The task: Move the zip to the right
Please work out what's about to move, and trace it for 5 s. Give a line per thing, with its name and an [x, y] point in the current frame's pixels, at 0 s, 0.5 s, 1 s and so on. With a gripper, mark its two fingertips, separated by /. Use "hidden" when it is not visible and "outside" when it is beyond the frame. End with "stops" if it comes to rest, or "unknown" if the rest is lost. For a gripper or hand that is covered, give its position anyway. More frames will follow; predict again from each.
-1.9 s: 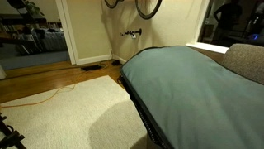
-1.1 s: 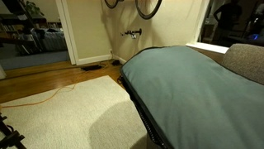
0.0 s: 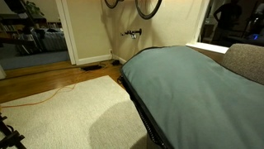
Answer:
black robot gripper: [31, 34]/[33, 32] [33, 35]/[36, 33] [37, 36]/[40, 34] [45, 37]/[48, 35] [58, 38]/[60, 37] [69, 42]/[71, 41] [82, 47]/[84, 46] [95, 53]/[97, 51] [103, 57]/[105, 56] [104, 62]/[105, 61] [102, 67]/[104, 66]

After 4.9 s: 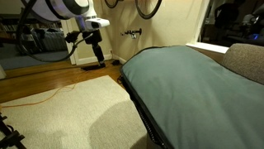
black robot gripper: [102, 67]/[104, 65] [103, 69]/[105, 68] [103, 70]/[105, 68] [103, 72]/[104, 70] [107, 75]/[108, 74] [111, 78]/[113, 77] [115, 80]/[116, 79] [118, 82]/[119, 80] [121, 83]/[123, 82] stops

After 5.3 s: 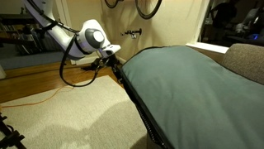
black looped zipper pull: [120, 80] [120, 80] [120, 80] [120, 80] [120, 81] [120, 81] [121, 82] [122, 82] [123, 82] [123, 83] [124, 84]

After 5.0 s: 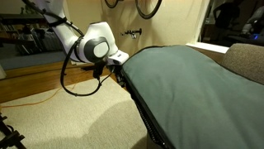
black looped zipper pull: [124, 84] [125, 88] [126, 91] [127, 95] [129, 98] [131, 101] [133, 106] [133, 108] [133, 109] [133, 111] [132, 111]
black robot gripper: [123, 87]/[124, 85] [123, 91]/[125, 89] [123, 96]/[125, 94] [124, 100]/[126, 97] [126, 103]/[127, 101] [128, 107]/[130, 104] [130, 112]/[131, 110] [130, 114]/[131, 112] [129, 116]/[131, 113] [128, 117]/[130, 115] [127, 118]/[130, 116]

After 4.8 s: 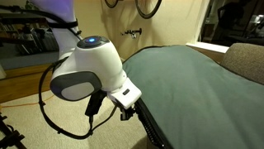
black looped zipper pull: [132, 111] [132, 111] [135, 117] [136, 119] [138, 124] [139, 125] [139, 127] [140, 129] stops
black robot gripper: [127, 118]/[130, 116] [127, 118]/[130, 116] [130, 124]/[132, 122] [131, 127]/[133, 124] [132, 131]/[135, 129] [132, 134]/[135, 130] [132, 136]/[136, 130] [127, 136]/[130, 128] [121, 137]/[122, 125] [118, 138]/[119, 125] [120, 141]/[121, 127]

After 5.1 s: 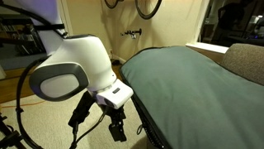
black robot gripper: [121, 141]/[121, 127] [128, 138]/[128, 125] [133, 138]/[132, 125] [136, 139]/[136, 125] [139, 140]/[138, 126] [141, 139]/[139, 126] [141, 138]/[140, 126] [141, 135]/[140, 126] [139, 130]/[140, 128] stops

